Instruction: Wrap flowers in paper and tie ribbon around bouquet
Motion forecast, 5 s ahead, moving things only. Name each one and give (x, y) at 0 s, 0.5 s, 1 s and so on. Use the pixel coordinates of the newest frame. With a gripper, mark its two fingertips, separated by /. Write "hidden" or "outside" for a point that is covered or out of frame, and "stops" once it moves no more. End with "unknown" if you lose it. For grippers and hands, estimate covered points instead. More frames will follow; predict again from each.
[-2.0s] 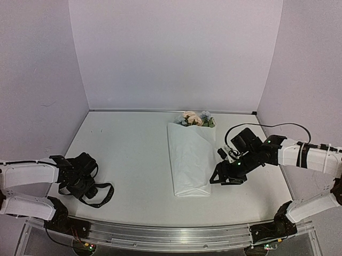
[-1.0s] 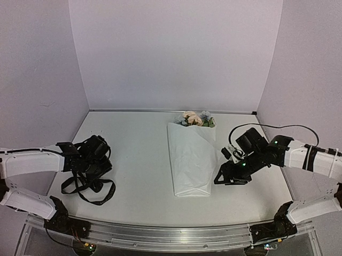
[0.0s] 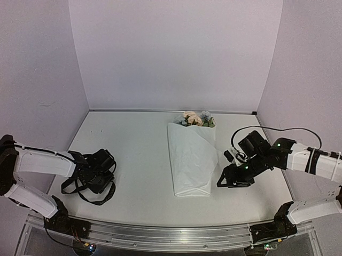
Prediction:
black printed ribbon: (91, 189) (95, 186) (168, 177) (174, 180) stops
left gripper: (108, 186)/(100, 194) (117, 170)/(114, 172) (211, 171)/(208, 173) (168, 139)/(160, 150) (138, 150)/(122, 166) (124, 156)/(105, 173) stops
right gripper: (217, 186)/(228, 187) (222, 187)/(233, 188) (240, 186)/(250, 191) (226, 178)/(237, 179) (193, 165)/(199, 171) (178, 159)/(182, 166) (179, 156)/(184, 164) (179, 155)/(184, 163) (176, 157)/(181, 165) (178, 160)/(182, 166) (184, 160)/(187, 163)

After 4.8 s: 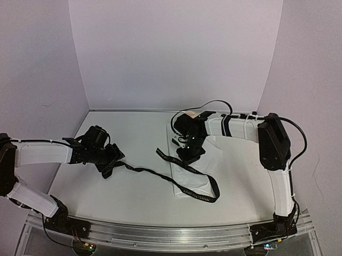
black printed ribbon: (174, 180) (174, 181) (174, 181) (175, 182) (169, 180) (161, 174) (180, 164) (180, 166) (183, 170) (186, 175) (189, 179)
left gripper: (124, 156)/(104, 173) (123, 157)/(103, 174) (118, 159)/(101, 172) (111, 161)/(100, 169) (100, 148)/(94, 152) (85, 124)/(83, 126) (88, 168)/(86, 170) (84, 165)/(82, 167) (83, 167)/(81, 169) (82, 173)/(80, 174) (82, 178)/(80, 180)
right gripper: (183, 162)/(185, 164) (187, 157)/(189, 160) (202, 156)/(204, 158) (219, 154)/(221, 157) (232, 151)/(235, 153) (243, 145)/(246, 148) (261, 151)/(264, 155) (271, 155)/(273, 158) (276, 160)/(279, 162) (281, 165)/(284, 166) (285, 169)/(288, 171)

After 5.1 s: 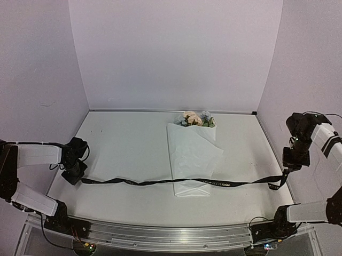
black printed ribbon: (190, 180) (188, 186) (186, 193) (184, 199) stops
flower bouquet in white paper: (192, 153) (192, 153) (192, 153) (192, 153) (192, 153) (192, 153) (192, 153) (191, 151) (189, 152) (184, 158) (181, 169)
left gripper: (82, 179)/(80, 180) (81, 178)/(76, 183) (80, 177)/(73, 185) (81, 176)/(71, 187) (112, 170)/(102, 179) (142, 164)/(132, 171) (171, 159)/(161, 164) (177, 163)/(170, 166) (176, 163)/(169, 166) (169, 169)/(162, 172) (159, 181)/(154, 184)
right gripper: (285, 170)/(289, 171) (284, 171)/(291, 173) (284, 172)/(294, 175) (281, 173)/(294, 176) (256, 170)/(267, 175) (230, 168)/(239, 174) (206, 166)/(213, 172) (206, 167)/(210, 169) (204, 166)/(207, 167) (200, 172)/(203, 174) (198, 185)/(201, 187)

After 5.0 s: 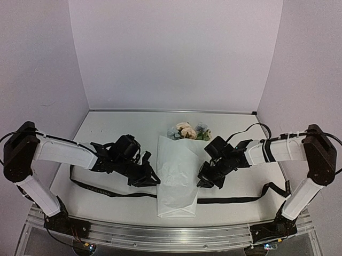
black printed ribbon: (184, 200) (184, 201) (184, 201) (184, 201) (184, 201) (184, 201) (185, 198) (187, 190) (187, 183) (187, 182) (194, 181)
left gripper: (160, 182)/(156, 185) (137, 164)/(127, 172) (85, 176)/(73, 189) (78, 177)/(68, 187) (78, 178)/(74, 181) (80, 172)/(77, 174) (84, 165)/(82, 167) (88, 159)/(86, 160) (86, 158)/(84, 159) (97, 145)/(95, 147) (148, 152)/(146, 155)
right gripper: (197, 185)/(200, 187) (202, 183)/(215, 189) (234, 183)/(238, 187) (247, 190)/(252, 193) (253, 195)/(260, 196) (253, 196)/(258, 197) (253, 189)/(256, 191) (250, 171)/(253, 172) (251, 168)/(254, 168) (249, 167)/(252, 168) (244, 167)/(247, 168)

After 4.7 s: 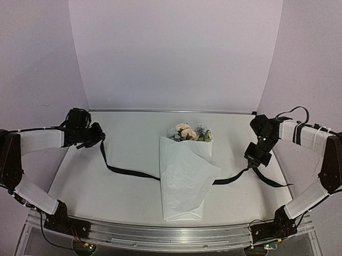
black printed ribbon: (187, 181) (199, 181) (206, 183) (206, 184) (207, 183) (206, 185) (208, 183) (208, 186) stops
left gripper: (105, 136)/(103, 139) (176, 163)/(174, 165) (227, 180)/(225, 183) (240, 177)/(237, 180) (240, 170)/(237, 173) (242, 177)/(239, 180) (248, 165)/(246, 169) (243, 175)/(240, 178) (236, 167)/(226, 172) (178, 142)/(176, 145) (165, 170)/(163, 173)
right gripper: (248, 167)/(251, 167) (241, 167)/(243, 168) (236, 164)/(238, 165) (235, 157)/(237, 158) (233, 154)/(236, 155) (231, 154)/(233, 155) (230, 154)/(232, 155) (230, 153)/(232, 155) (229, 152)/(231, 154) (207, 166)/(212, 167) (206, 172)/(219, 172)

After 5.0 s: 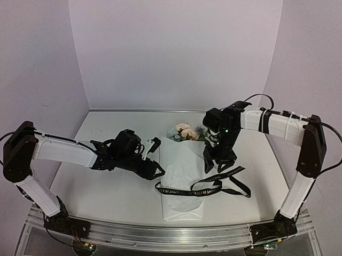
black printed ribbon: (209, 187) (209, 187) (209, 187) (209, 186) (209, 184) (207, 178) (200, 175) (197, 175) (196, 174) (197, 177) (198, 182)
left gripper: (165, 172)/(162, 174) (165, 178)/(160, 182) (167, 184)/(159, 188) (171, 190)/(162, 193) (170, 189)/(165, 192) (172, 179)/(168, 182) (170, 165)/(165, 169) (170, 166)/(164, 170) (170, 164)/(164, 168) (170, 163)/(166, 166) (172, 164)/(169, 166)
right gripper: (206, 173)/(219, 172) (199, 176)/(213, 176) (197, 178)/(208, 179) (201, 175)/(206, 177) (200, 162)/(204, 164) (194, 151)/(197, 153) (173, 141)/(175, 143) (166, 135)/(167, 138) (163, 136)/(165, 139) (168, 151)/(170, 154) (182, 172)/(185, 174)

